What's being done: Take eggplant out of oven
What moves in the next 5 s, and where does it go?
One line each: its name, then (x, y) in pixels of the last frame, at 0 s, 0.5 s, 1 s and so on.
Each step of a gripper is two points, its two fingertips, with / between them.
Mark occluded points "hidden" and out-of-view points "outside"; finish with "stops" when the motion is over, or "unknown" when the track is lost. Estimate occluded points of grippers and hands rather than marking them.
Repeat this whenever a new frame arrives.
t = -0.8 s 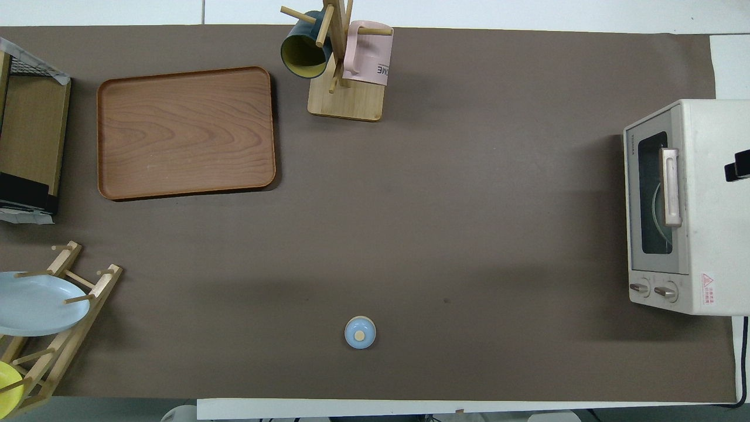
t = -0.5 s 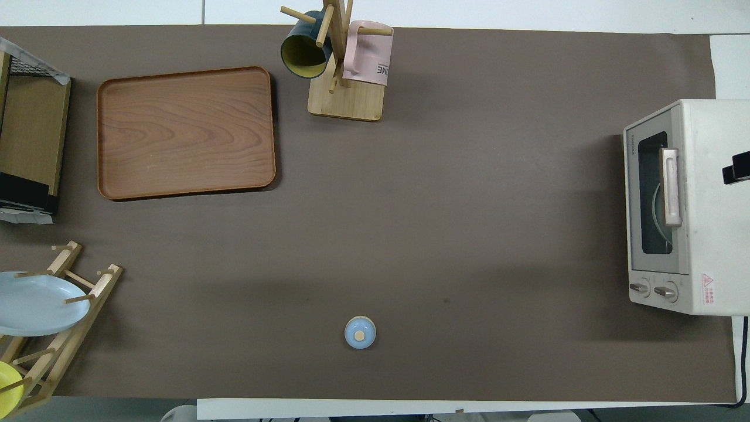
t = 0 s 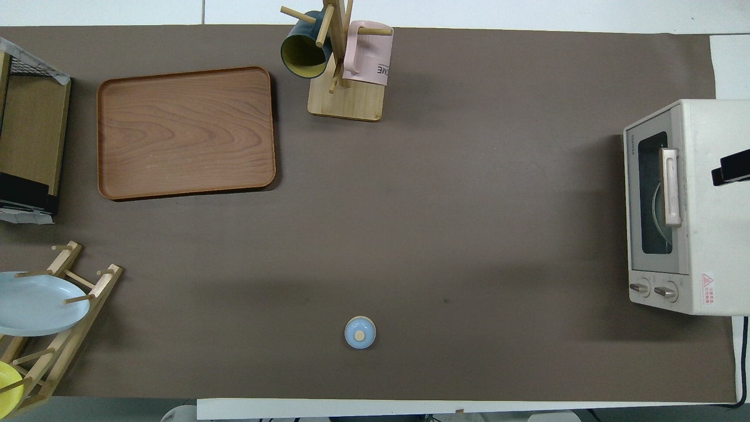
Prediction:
toaster oven door: (656, 190) (656, 190) (656, 190) (654, 190) (621, 194) (592, 198) stops
light green plate: (691, 210) (691, 210) (691, 210) (690, 210) (673, 211) (655, 212) (653, 212) (653, 212) (653, 212) (653, 212) (608, 197)
robot's right gripper: outside/(713, 179) (706, 192)/(702, 192) (691, 189)/(691, 189) (674, 189)/(673, 189) (596, 179)/(596, 179) (548, 169)/(546, 169) (575, 168)/(551, 166) (608, 190)/(583, 188) (612, 193)/(587, 192) (616, 197)/(600, 196) (580, 185)/(579, 185)

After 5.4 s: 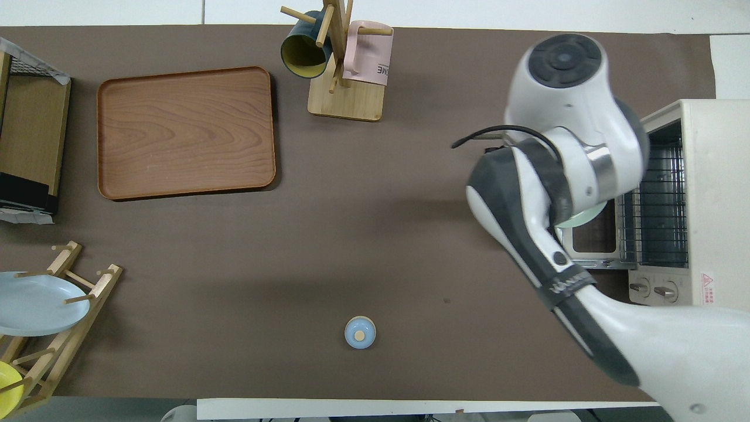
toaster oven door: (591, 199) (591, 199) (591, 199) (591, 199) (591, 199) (598, 197) (655, 190) stops
light green plate: (565, 183) (387, 185) (370, 190) (352, 196) stops
dark purple eggplant: hidden (407, 156) (378, 164) (344, 173) (358, 173) (373, 172) (361, 175) (341, 173) (337, 177) (278, 165) (183, 141)
robot's left gripper: (47, 205)/outside (47, 205)/outside (56, 234)/outside (236, 213)/(186, 223) (353, 189)/(313, 202) (371, 175)/(334, 189) (380, 166)/(343, 181) (380, 173)/(343, 186) (354, 164)/(319, 178) (341, 184)/(329, 190) (191, 137)/(177, 140)
robot's right gripper: (490, 171)/(489, 171) (352, 173)/(351, 173) (323, 176)/(309, 168) (454, 142)/(445, 140) (533, 199)/(533, 199) (553, 203)/(552, 203) (661, 189)/(656, 190) (740, 178)/(684, 176) outside/(728, 178) outside/(733, 188) outside/(728, 192)

